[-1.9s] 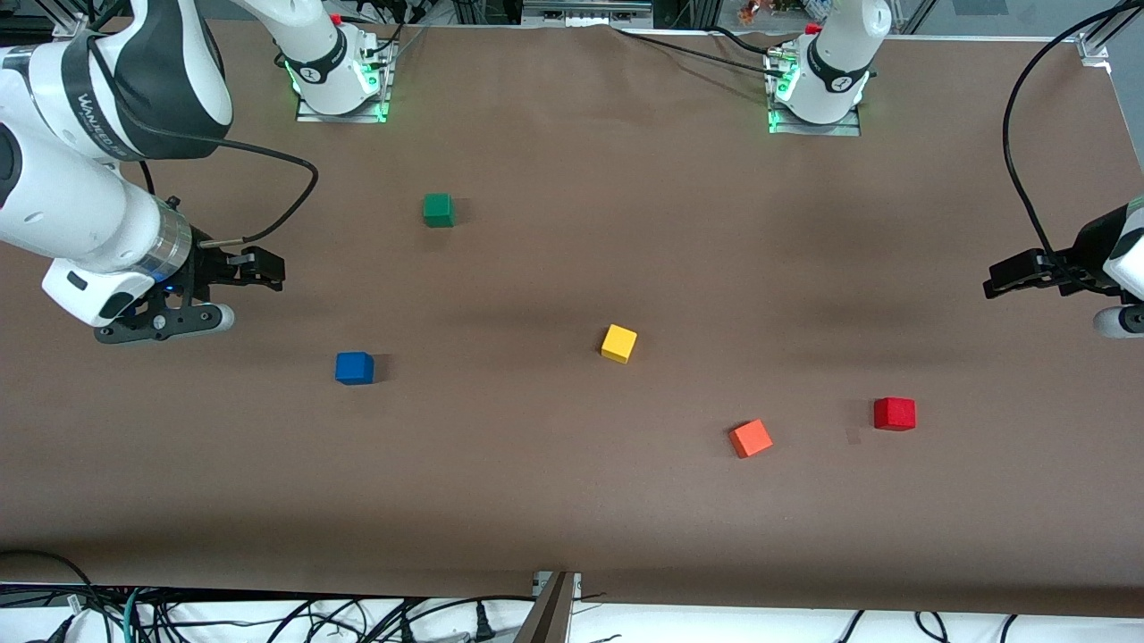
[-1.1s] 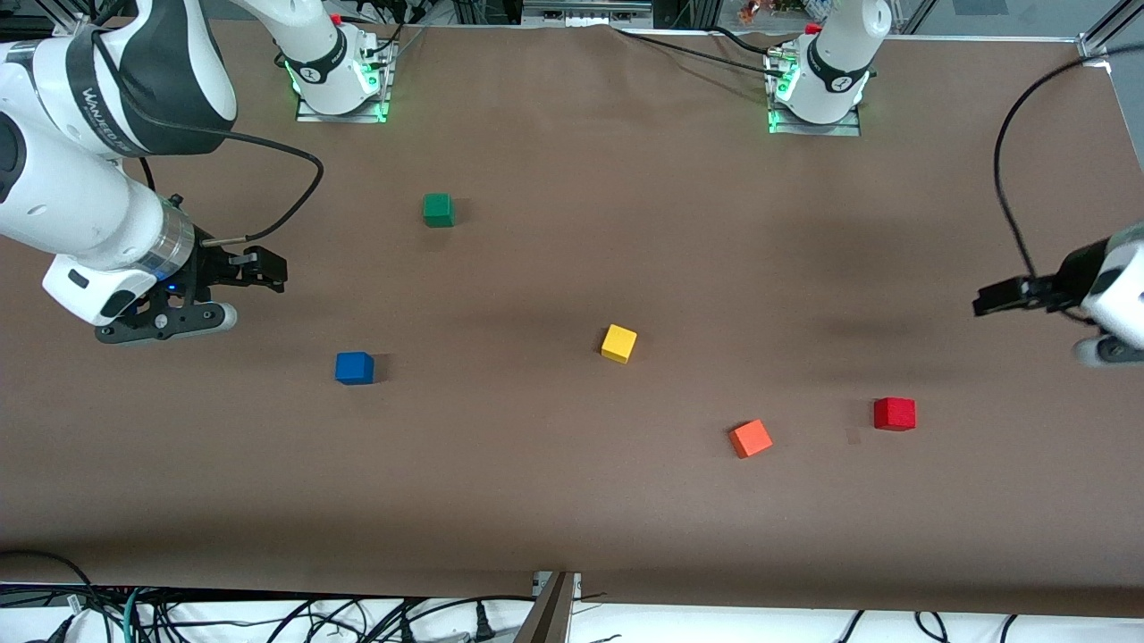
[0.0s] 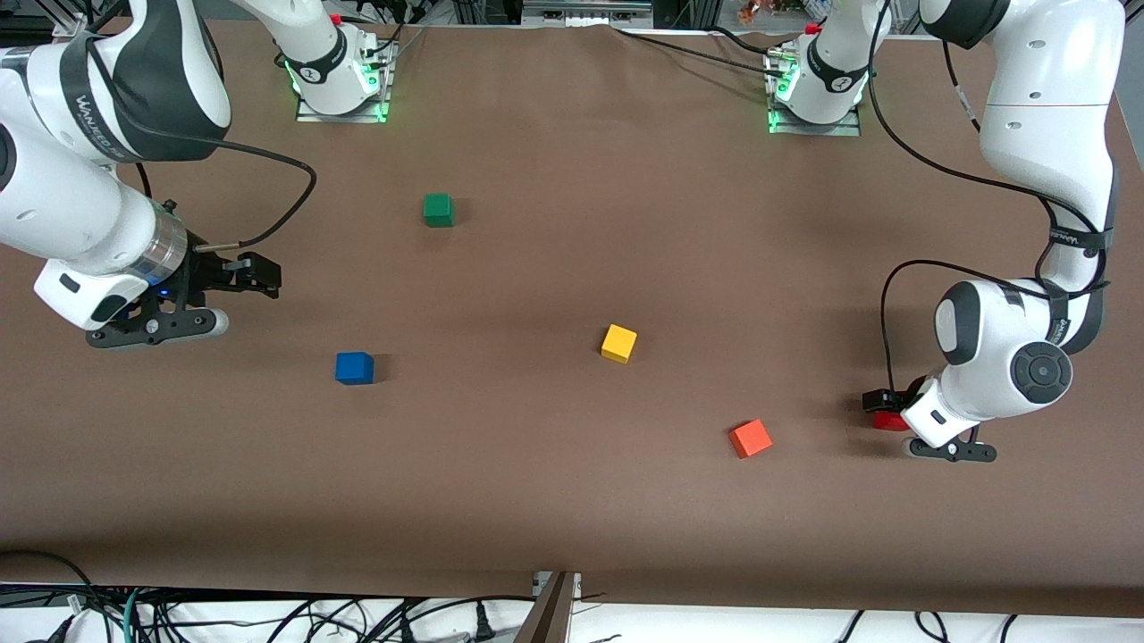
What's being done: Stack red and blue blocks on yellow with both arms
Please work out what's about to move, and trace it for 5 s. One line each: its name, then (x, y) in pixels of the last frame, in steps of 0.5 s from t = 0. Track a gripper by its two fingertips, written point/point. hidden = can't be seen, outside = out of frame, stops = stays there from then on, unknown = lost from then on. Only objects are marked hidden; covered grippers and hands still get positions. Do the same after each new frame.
red block: (894, 414) (894, 414) (881, 415) (738, 385) (643, 348) (624, 340) stops
robot's left gripper: (868, 408)/(918, 412) (875, 416)/(922, 421) (872, 419)/(901, 422) (743, 402)/(774, 403) (614, 334)/(644, 342) (610, 335)/(637, 346) (605, 338)/(631, 350) (603, 336)/(629, 348) (603, 335)/(630, 348) (648, 332)/(703, 347) (871, 382)/(937, 377)
robot's right gripper: (205, 301)/(272, 292) (207, 302)/(273, 293) (207, 303)/(274, 294) (206, 303)/(273, 294) (199, 303)/(265, 295) (195, 305)/(261, 298) (198, 308)/(264, 300) (196, 308)/(261, 301) (196, 309)/(261, 301) (246, 344)/(304, 336) (305, 382)/(355, 376)

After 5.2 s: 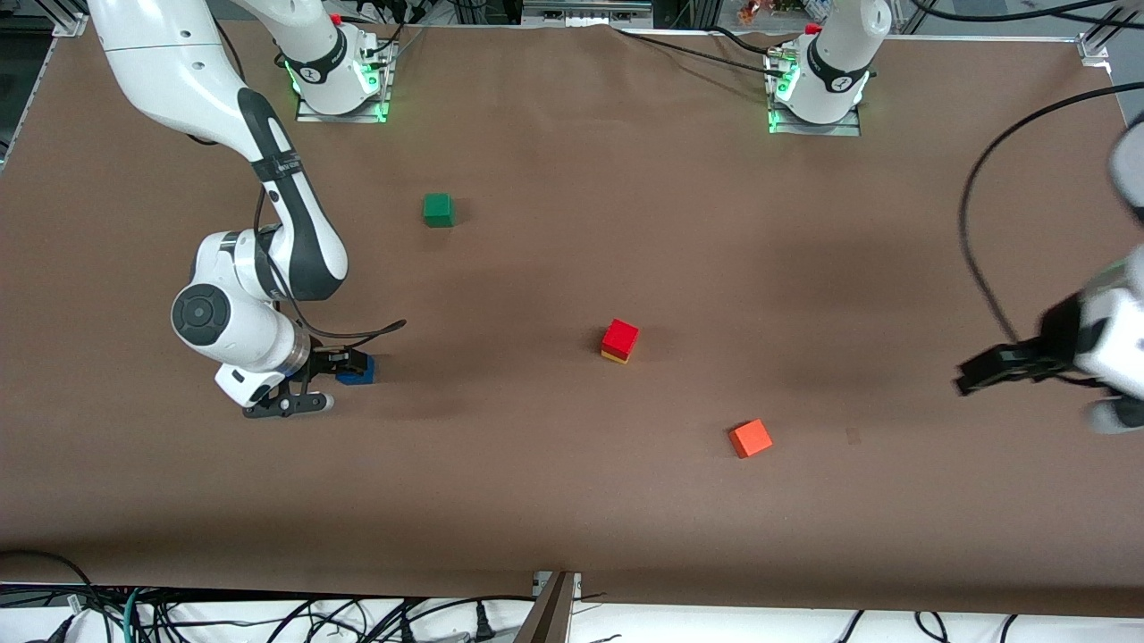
blue block: (354, 368) (354, 368) (363, 371) (477, 334) (607, 326) (629, 330) stops
robot's left gripper: (957, 387)/(1023, 375) (991, 364)/(1055, 348) (990, 321)/(1058, 306) (968, 288)/(1036, 280) stops
robot's right gripper: (311, 376)/(359, 371) (329, 365)/(372, 361) (347, 366)/(375, 362) (458, 328)/(492, 324) (601, 313)/(632, 309) (615, 323)/(646, 318) (611, 327)/(641, 321) (606, 330)/(636, 325) (599, 330)/(643, 322) (580, 326)/(634, 320) (419, 320)/(484, 323)

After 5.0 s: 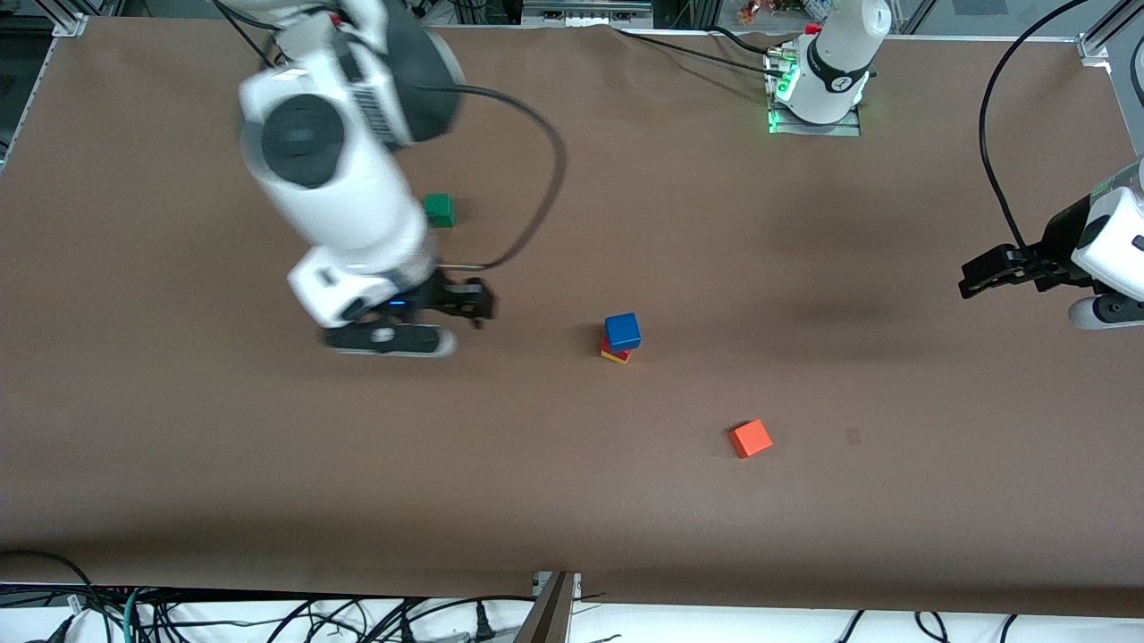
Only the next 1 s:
robot's right gripper: (411, 319)/(477, 323) (233, 284)/(299, 288) (205, 223)/(273, 223)

